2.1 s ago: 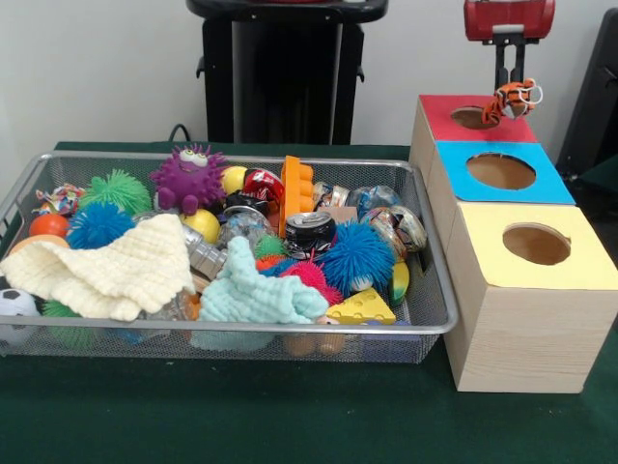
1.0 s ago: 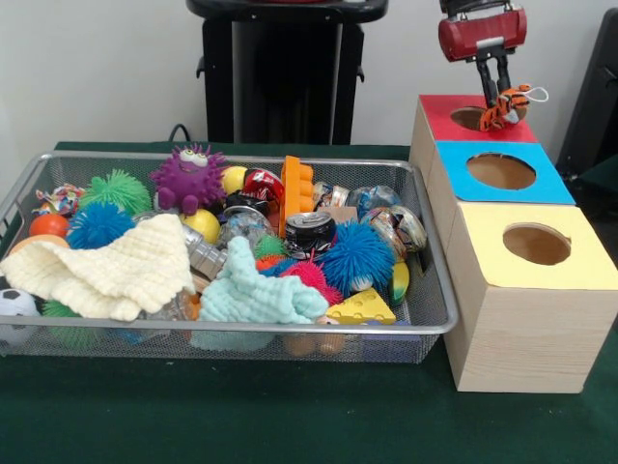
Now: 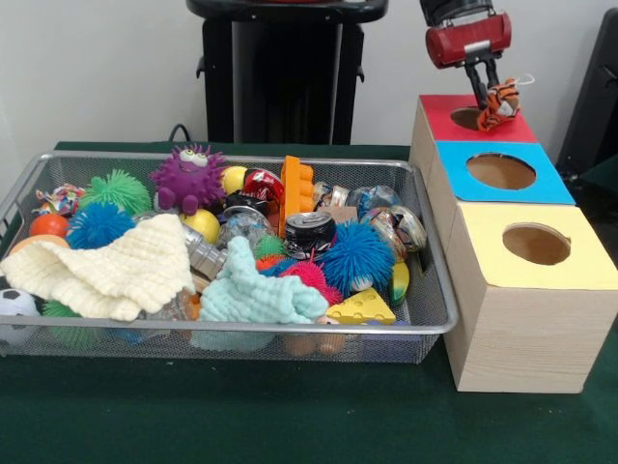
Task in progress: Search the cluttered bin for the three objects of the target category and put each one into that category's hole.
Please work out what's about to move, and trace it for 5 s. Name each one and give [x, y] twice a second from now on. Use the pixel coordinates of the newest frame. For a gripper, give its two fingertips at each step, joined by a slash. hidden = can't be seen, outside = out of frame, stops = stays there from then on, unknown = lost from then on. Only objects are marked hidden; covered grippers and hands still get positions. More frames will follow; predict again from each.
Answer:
orange striped plush tiger: [499, 104] [466, 100] [450, 87] [472, 84] [486, 82] [479, 87] [468, 93] [468, 94] [458, 98] [435, 106] [435, 106]
gripper: [489, 108]/[489, 108] [451, 101]/[451, 101] [436, 87]/[436, 87] [462, 87]/[462, 87] [477, 86]/[477, 86] [465, 94]/[465, 94] [457, 100]/[457, 100] [458, 100]/[458, 100] [446, 101]/[446, 101] [426, 102]/[426, 102] [453, 101]/[453, 101]

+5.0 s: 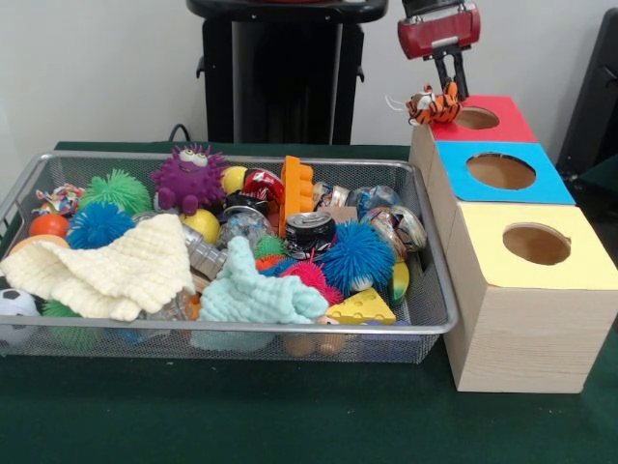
gripper: [453, 101]/[453, 101] [463, 101]/[463, 101] [463, 102]/[463, 102] [462, 101]/[462, 101] [473, 85]/[473, 85] [470, 53]/[470, 53] [453, 44]/[453, 44] [444, 44]/[444, 44] [430, 45]/[430, 45] [410, 52]/[410, 52] [400, 55]/[400, 55]

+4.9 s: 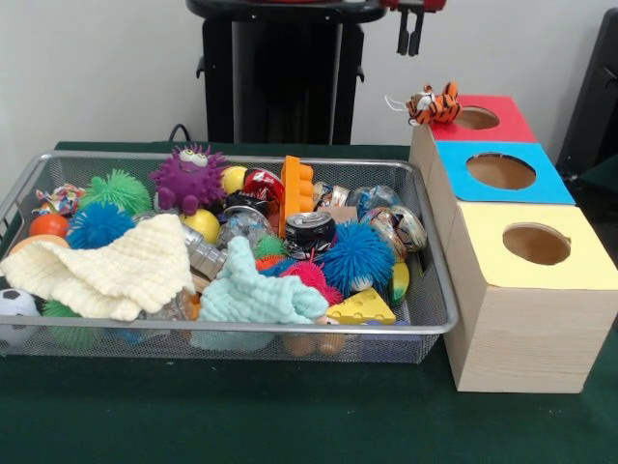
gripper: [403, 54]/[403, 54] [386, 60]/[386, 60] [380, 72]/[380, 72] [379, 86]/[379, 86] [385, 97]/[385, 97] [394, 99]/[394, 99] [395, 100]/[395, 100] [396, 100]/[396, 100] [398, 101]/[398, 101] [394, 118]/[394, 118] [396, 128]/[396, 128]

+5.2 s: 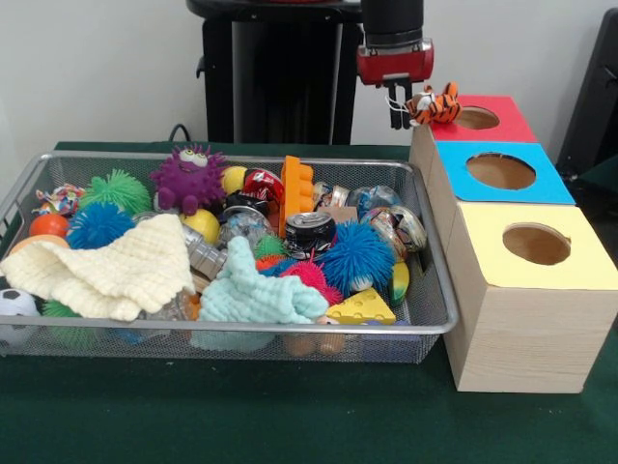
gripper: [399, 128]/[399, 128] [402, 117]/[402, 117] [402, 107]/[402, 107] [402, 105]/[402, 105] [404, 108]/[404, 108] [404, 111]/[404, 111] [406, 111]/[406, 111] [420, 105]/[420, 105] [445, 94]/[445, 94] [449, 88]/[449, 88] [421, 79]/[421, 79]

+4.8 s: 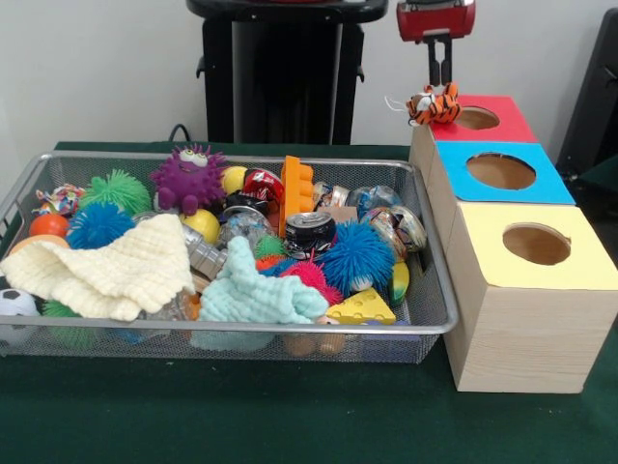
gripper: [439, 86]/[439, 86] [401, 71]/[401, 71] [391, 62]/[391, 62] [386, 65]/[386, 65] [388, 84]/[388, 84] [388, 108]/[388, 108] [388, 122]/[388, 122] [390, 109]/[390, 109] [404, 84]/[404, 84] [405, 84]/[405, 84] [373, 91]/[373, 91]

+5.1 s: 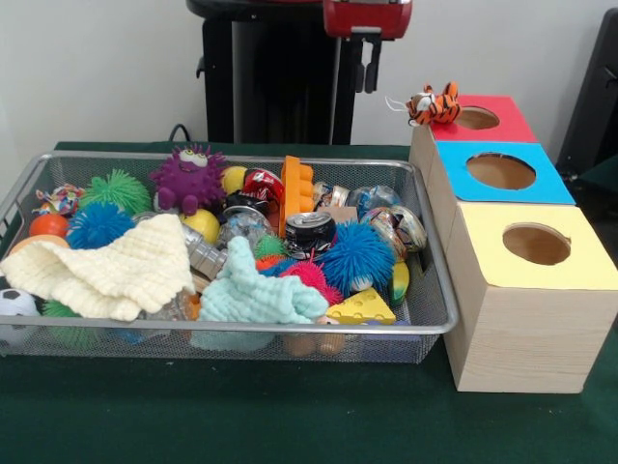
gripper: [359, 91]/[359, 91] [353, 91]/[353, 91] [384, 98]/[384, 98] [382, 109]/[382, 109] [381, 118]/[381, 118] [393, 112]/[393, 112] [405, 104]/[405, 104] [407, 105]/[407, 105] [404, 106]/[404, 106] [397, 105]/[397, 105] [388, 106]/[388, 106]

